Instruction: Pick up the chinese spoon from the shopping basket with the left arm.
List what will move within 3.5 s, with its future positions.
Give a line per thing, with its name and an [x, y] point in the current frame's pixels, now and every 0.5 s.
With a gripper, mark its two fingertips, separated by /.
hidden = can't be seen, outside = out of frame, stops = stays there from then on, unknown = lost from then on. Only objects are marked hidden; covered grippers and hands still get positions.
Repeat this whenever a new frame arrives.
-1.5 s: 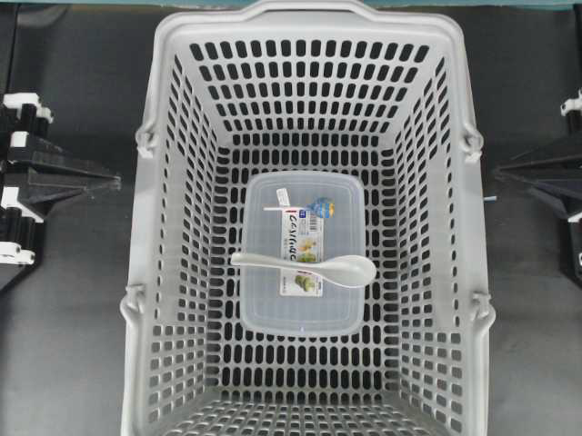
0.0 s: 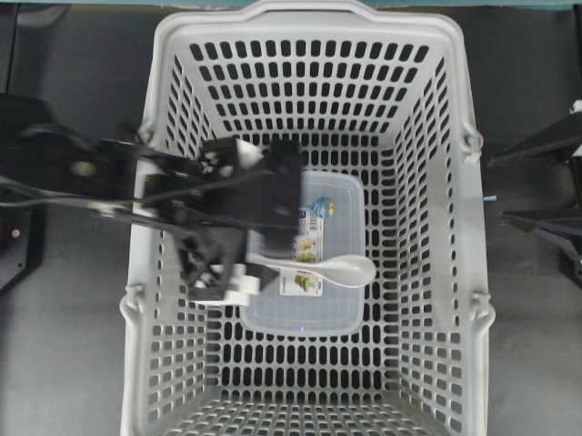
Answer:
white chinese spoon: [309, 269] [309, 269] [309, 269] [307, 270] [304, 249] [303, 243] stops
left gripper: [266, 202]/[255, 263] [276, 222]/[269, 273] [286, 242]/[283, 281] [283, 260]/[282, 270] [275, 239]/[274, 249] [272, 233]/[271, 243] stops

